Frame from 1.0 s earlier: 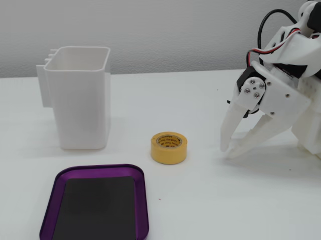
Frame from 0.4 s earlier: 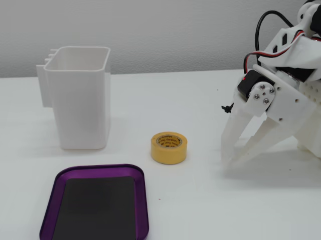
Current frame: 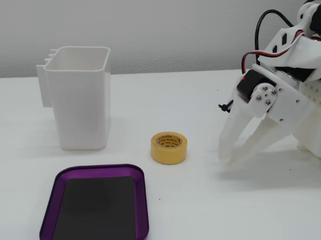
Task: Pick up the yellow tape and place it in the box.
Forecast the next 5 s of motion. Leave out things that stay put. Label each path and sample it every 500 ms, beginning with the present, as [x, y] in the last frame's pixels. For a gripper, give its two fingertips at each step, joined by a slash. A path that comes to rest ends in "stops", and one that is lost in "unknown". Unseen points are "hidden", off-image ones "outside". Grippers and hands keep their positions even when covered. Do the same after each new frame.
yellow tape roll: [169, 148] [169, 148] [169, 148] [169, 148] [172, 147] [190, 145] [167, 146] [134, 148] [111, 184] [103, 199] [103, 199]
white robot gripper: [224, 163]/[228, 166] [195, 88]/[208, 102] [178, 106]/[209, 113] [171, 126]/[204, 130] [173, 145]/[203, 145] [194, 146]/[212, 148] [173, 149]/[187, 154] [141, 152]/[154, 161] [123, 181]/[138, 183] [128, 140]/[157, 145] [192, 91]/[214, 106]

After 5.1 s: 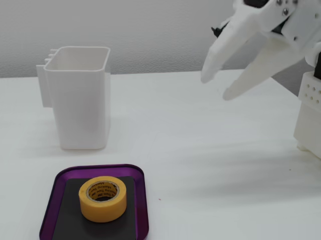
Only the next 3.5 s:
white robot gripper: [204, 82]/[225, 98] [197, 152]/[217, 163] [209, 155]/[221, 163] [220, 158]/[225, 163] stops

